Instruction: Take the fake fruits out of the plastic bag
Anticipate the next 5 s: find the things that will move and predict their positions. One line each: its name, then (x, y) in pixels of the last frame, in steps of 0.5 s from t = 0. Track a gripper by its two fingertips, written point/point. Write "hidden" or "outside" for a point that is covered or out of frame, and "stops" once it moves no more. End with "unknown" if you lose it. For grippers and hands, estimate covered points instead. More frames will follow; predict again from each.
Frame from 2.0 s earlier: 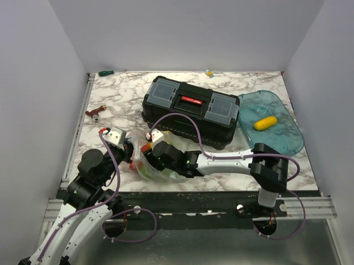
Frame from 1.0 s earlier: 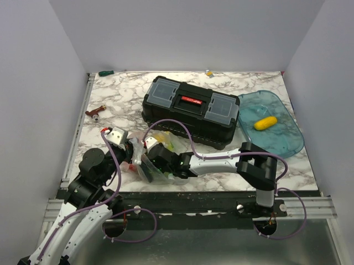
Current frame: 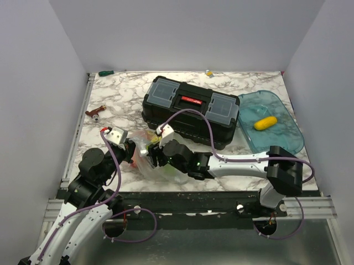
bumpy round green fruit: hidden (163, 142) (199, 135) (239, 139) hidden hidden hidden hidden hidden (270, 136) hidden
robot's right gripper: (146, 155)/(156, 149) (155, 147)/(166, 141) (193, 137)/(205, 134) (234, 138)/(246, 141) (245, 128)/(258, 134) (263, 124)/(274, 133) (267, 136)/(274, 146) (266, 129)/(275, 140) (266, 128)/(278, 142) (262, 125)/(275, 138) (250, 114)/(263, 124)

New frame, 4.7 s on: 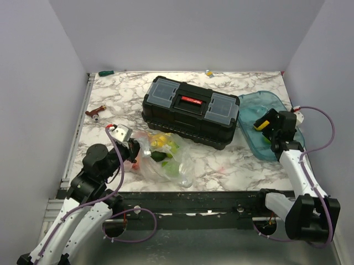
robot's left gripper: (144, 140)/(144, 140) (143, 139)/(143, 139) (143, 139)/(143, 139) (142, 138)/(142, 138) (143, 138)/(143, 138) (142, 138)/(142, 138) (142, 138)/(142, 138) (143, 139)/(143, 139) (156, 141)/(156, 141) (158, 146)/(158, 146) (157, 151)/(157, 151)
robot's right gripper: (259, 121)/(272, 134) (228, 105)/(242, 112) (175, 143)/(188, 140) (155, 163)/(161, 160) (157, 159)/(164, 157) (150, 152)/(157, 149) (147, 149)/(152, 147) (135, 157)/(145, 152) (134, 161)/(148, 155) (138, 157)/(154, 153) (137, 154)/(152, 152)

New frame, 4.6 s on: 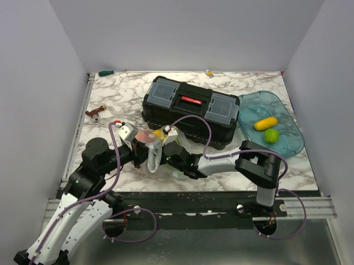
round red fruit: hidden hidden hidden hidden hidden (187, 143) (221, 141) (239, 141) hidden hidden (259, 140)
light green starfruit: (170, 166) hidden hidden hidden hidden (178, 161) stops
robot's left gripper: (157, 148)/(157, 148) (156, 151)/(156, 151) (151, 145)/(151, 145) (151, 145)/(151, 145) stops
robot's right gripper: (140, 155)/(155, 152) (137, 157)/(153, 154) (144, 162)/(160, 156) (144, 158)/(158, 154) (154, 150)/(167, 147) (174, 138)/(188, 136) (220, 133)/(236, 137) (251, 124)/(267, 133) (267, 123)/(279, 134) (258, 129)/(271, 138) (255, 129)/(271, 139)

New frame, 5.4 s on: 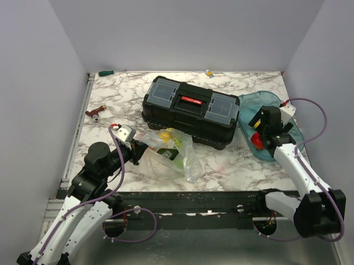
clear plastic bag: (169, 155) (169, 155) (169, 155) (168, 154) (169, 155) (172, 156) (170, 160) (169, 163) stops
light green starfruit: (178, 161) (178, 161) (178, 161) (179, 163) (180, 164) (181, 163) (177, 166) (174, 169) hidden hidden (173, 171)
round yellow fruit: (165, 135) (165, 135) (165, 135) (165, 136) (168, 137) (173, 139) (172, 141) (169, 142) stops
pinkish peach: (143, 140) (143, 140) (143, 140) (143, 140) (148, 140) (157, 139) (155, 141) (152, 143) stops
robot's left gripper: (150, 143)/(150, 143) (150, 143)/(150, 143) (150, 143)/(150, 143) (150, 143)/(150, 143) (150, 143)/(150, 143) (151, 144)/(151, 144) (151, 160)/(151, 160) (154, 161)/(154, 161) (140, 150)/(153, 158) (149, 146)/(160, 153) (154, 146)/(166, 158)
robot's right gripper: (258, 120)/(274, 132) (238, 110)/(253, 116) (176, 147)/(188, 137) (169, 153)/(175, 149) (170, 164)/(176, 160) (181, 168)/(192, 163) (181, 175)/(189, 171) (170, 168)/(181, 164) (149, 169)/(160, 163) (155, 173)/(165, 168) (156, 169)/(167, 164)

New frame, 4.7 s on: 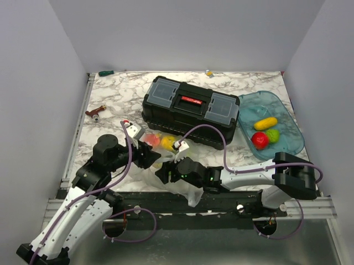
robot's left gripper: (154, 148)/(161, 154) (153, 145)/(165, 159) (160, 153)/(161, 153) (156, 149)/(156, 149) (161, 153)/(161, 153) (162, 154)/(162, 154) (162, 154)/(162, 154) (162, 154)/(162, 154) (157, 148)/(157, 148) (153, 146)/(153, 146) (153, 146)/(153, 146)
robot's right gripper: (156, 172)/(166, 167) (156, 168)/(166, 164) (157, 167)/(167, 163) (165, 168)/(176, 166) (160, 159)/(173, 155) (157, 159)/(173, 150) (157, 160)/(171, 151) (155, 159)/(166, 152) (159, 161)/(170, 154) (171, 157)/(182, 150) (198, 135)/(212, 132)

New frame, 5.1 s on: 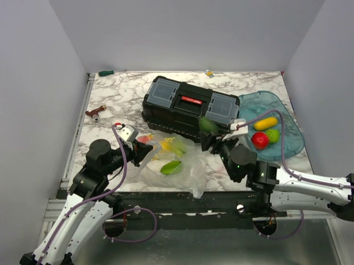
dark green avocado: (209, 126) hidden hidden hidden hidden hidden hidden hidden (279, 148) stops
robot's right gripper: (202, 130)/(217, 128) (263, 109)/(275, 118) (281, 131)/(289, 142) (278, 134)/(285, 144) (274, 129)/(284, 142) (265, 118)/(277, 130) (222, 117)/(234, 120) (169, 165)/(179, 157) (166, 166)/(173, 160) (162, 168)/(174, 156) (162, 168)/(172, 159)

